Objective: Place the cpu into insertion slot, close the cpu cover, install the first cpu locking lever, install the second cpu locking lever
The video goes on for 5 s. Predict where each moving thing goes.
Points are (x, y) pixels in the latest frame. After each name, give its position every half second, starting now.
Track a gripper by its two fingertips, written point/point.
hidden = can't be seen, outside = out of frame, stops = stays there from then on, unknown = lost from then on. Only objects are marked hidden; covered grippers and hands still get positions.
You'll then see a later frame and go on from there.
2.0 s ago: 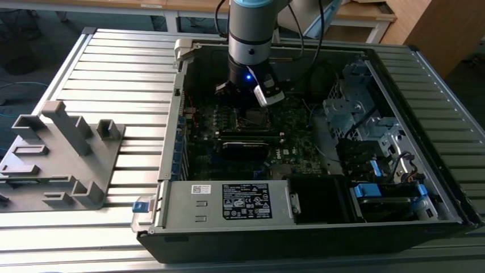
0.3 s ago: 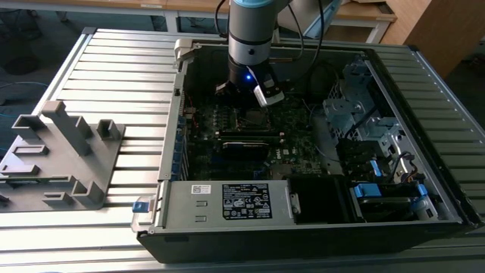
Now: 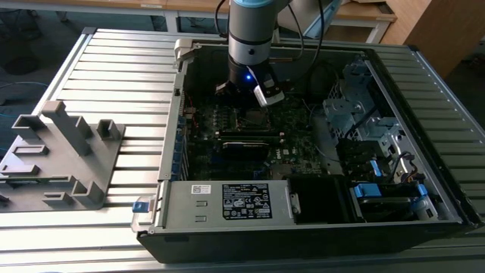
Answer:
gripper: (242, 119)/(242, 119) (242, 117)/(242, 117) (242, 115)/(242, 115) (242, 114)/(242, 114) (243, 114)/(243, 114) (244, 114)/(244, 114) (246, 114)/(246, 114) (247, 114)/(246, 114) (248, 114)/(248, 114) stops

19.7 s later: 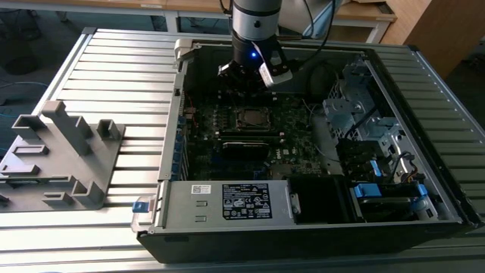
gripper: (246, 105)/(246, 105) (246, 105)/(246, 105) (246, 104)/(246, 104) (245, 104)/(245, 104) (242, 104)/(242, 104) (239, 104)/(239, 104) (236, 104)/(236, 104) stops

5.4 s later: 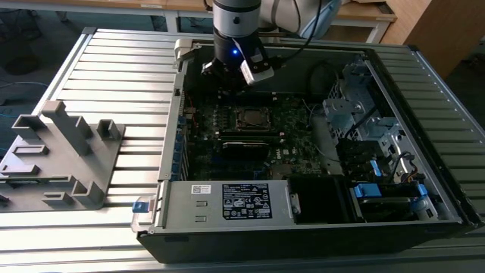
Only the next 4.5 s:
gripper: (233, 103)/(233, 103) (230, 103)/(230, 103) (228, 103)/(228, 103) (227, 100)/(227, 100) (226, 100)/(226, 100) (223, 99)/(223, 99) (222, 96)/(222, 96) (222, 92)/(222, 92) stops

